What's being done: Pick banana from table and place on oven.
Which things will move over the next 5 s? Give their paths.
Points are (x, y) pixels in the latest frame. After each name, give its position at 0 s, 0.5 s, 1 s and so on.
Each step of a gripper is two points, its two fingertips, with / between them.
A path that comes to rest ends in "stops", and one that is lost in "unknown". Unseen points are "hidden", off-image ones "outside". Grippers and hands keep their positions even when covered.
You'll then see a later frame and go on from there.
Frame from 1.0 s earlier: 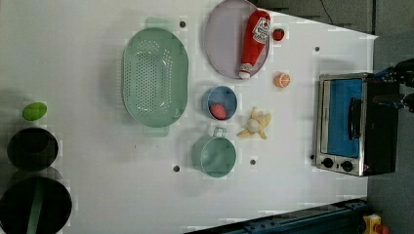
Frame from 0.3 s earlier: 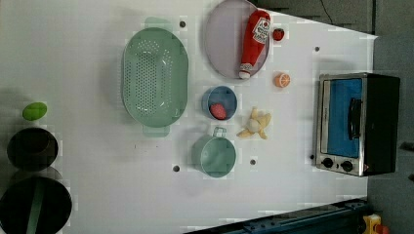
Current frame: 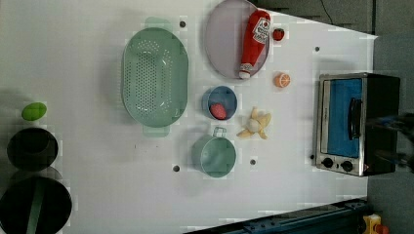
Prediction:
peeled toy banana: (256, 124) (256, 124) (256, 124) (256, 124) (260, 123) (267, 120) (323, 107) hidden (410, 130) (389, 135) (384, 133)
black robot gripper: (365, 123)/(375, 153) (291, 126)/(306, 150) (268, 120)/(282, 141) (256, 119)/(270, 139) (256, 117)/(267, 134) (262, 116)/(270, 128) (313, 101)/(323, 116) outside (409, 123)/(412, 137) (383, 128)/(394, 142) (387, 113)/(399, 132)

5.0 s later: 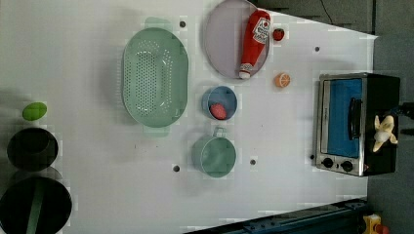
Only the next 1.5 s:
black robot gripper: (387, 112)/(399, 131) (399, 99)/(412, 126) (383, 103)/(397, 133) (393, 117)/(410, 146)

